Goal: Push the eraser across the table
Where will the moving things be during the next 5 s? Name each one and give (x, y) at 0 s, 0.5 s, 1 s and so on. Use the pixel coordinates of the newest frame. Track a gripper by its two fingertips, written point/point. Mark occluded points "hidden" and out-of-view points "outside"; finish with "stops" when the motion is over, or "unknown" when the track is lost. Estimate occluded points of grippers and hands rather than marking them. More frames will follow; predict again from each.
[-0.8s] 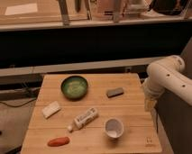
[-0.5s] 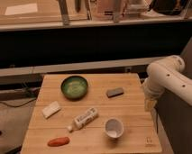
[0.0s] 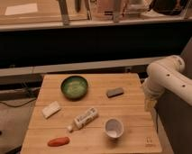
robot's right gripper: (148, 111)/(142, 89) (148, 111)/(142, 89) (148, 111)/(142, 89) (148, 111)/(142, 89) (146, 106)/(140, 85) (142, 101)/(137, 81) (138, 98)/(133, 79) (136, 97)/(130, 78) (133, 96)/(128, 78) (132, 95)/(126, 78) (129, 95)/(124, 78)

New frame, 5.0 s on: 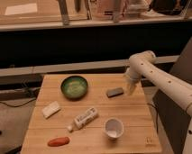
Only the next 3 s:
grey eraser: (115, 93) (115, 93) (115, 93) (115, 93) (112, 93) (108, 94) (104, 96)
robot's right gripper: (129, 95)/(124, 78) (125, 91)/(122, 82) (124, 88)/(123, 87) (123, 90)/(123, 89) (121, 91)/(121, 90) (112, 93)/(112, 92) (112, 93)/(111, 92)

